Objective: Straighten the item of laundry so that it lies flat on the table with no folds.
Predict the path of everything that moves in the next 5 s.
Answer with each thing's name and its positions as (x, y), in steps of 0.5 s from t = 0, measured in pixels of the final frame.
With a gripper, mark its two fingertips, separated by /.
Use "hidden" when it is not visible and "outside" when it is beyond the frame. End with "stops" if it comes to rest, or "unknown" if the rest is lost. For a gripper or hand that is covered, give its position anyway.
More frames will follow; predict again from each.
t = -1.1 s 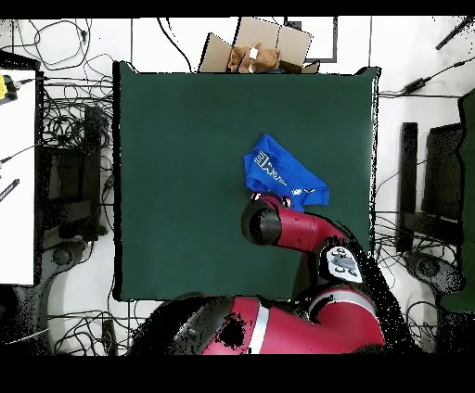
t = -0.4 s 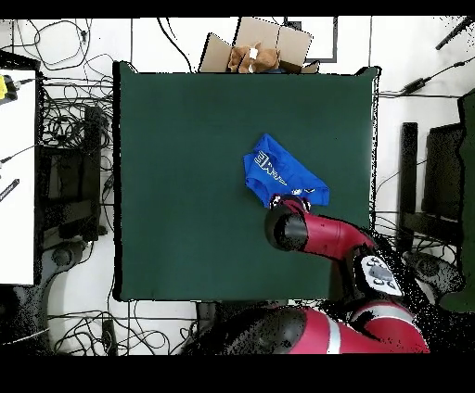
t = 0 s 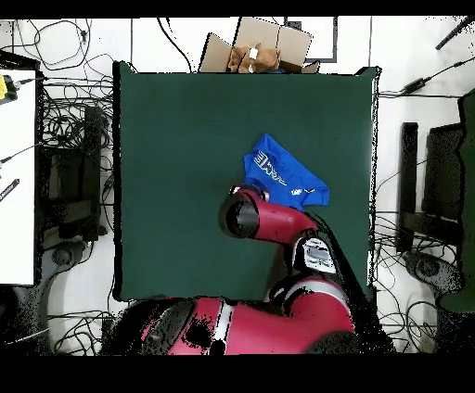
gripper: (251, 187)/(251, 187) (218, 186)/(218, 186) (219, 184)/(219, 184) (220, 184)/(220, 184) (221, 184)/(221, 184) (224, 185)/(224, 185) (263, 190)/(263, 190) (279, 194)/(279, 194) stops

